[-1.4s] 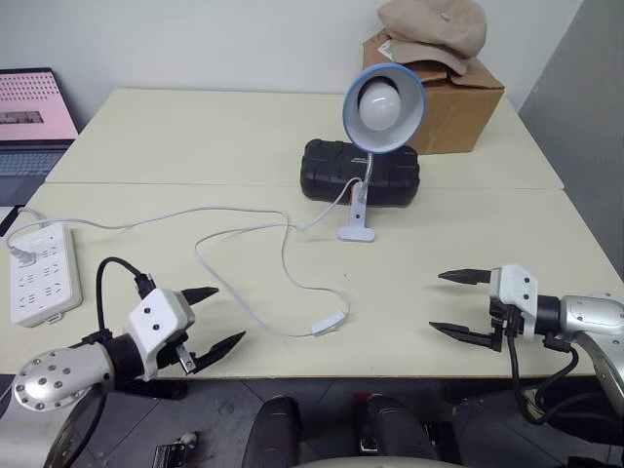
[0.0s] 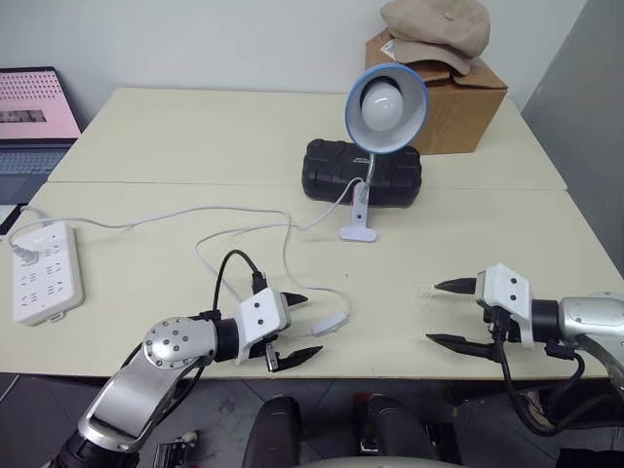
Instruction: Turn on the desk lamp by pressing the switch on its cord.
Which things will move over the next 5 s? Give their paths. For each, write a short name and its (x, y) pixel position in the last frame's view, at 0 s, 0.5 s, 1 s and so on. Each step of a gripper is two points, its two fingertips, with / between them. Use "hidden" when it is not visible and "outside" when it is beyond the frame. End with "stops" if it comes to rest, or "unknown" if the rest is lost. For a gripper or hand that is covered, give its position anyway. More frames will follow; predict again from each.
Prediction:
white inline cord switch: (330, 323) (330, 323) (333, 323) (320, 292) (316, 283) stops
left gripper: (309, 298)/(324, 346) (315, 303)/(324, 340) (325, 317)/(331, 333) (314, 290)/(318, 302) (309, 280)/(314, 293) stops
right gripper: (434, 287)/(425, 334) (437, 290)/(427, 340) (436, 287)/(426, 338) (398, 266)/(388, 318) (334, 257)/(329, 308) (319, 264)/(318, 313) (320, 275)/(319, 298) (320, 280)/(321, 295) (319, 276)/(320, 303) (318, 269)/(320, 313) (320, 270)/(321, 304)

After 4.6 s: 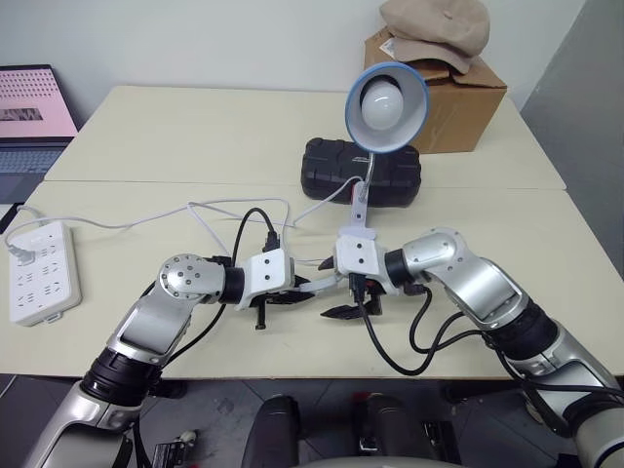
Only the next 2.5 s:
white inline cord switch: (318, 285) (318, 285) (317, 286) (318, 285) (323, 277) (328, 269)
left gripper: (311, 282)/(316, 294) (311, 282)/(316, 294) (311, 282)/(314, 295) (311, 282)/(315, 294) (316, 273)/(320, 292) (322, 263)/(325, 291)
right gripper: (318, 268)/(320, 315) (321, 270)/(321, 301) (320, 279)/(320, 292) (319, 264)/(319, 296) (354, 262)/(346, 300) (389, 260)/(372, 304)

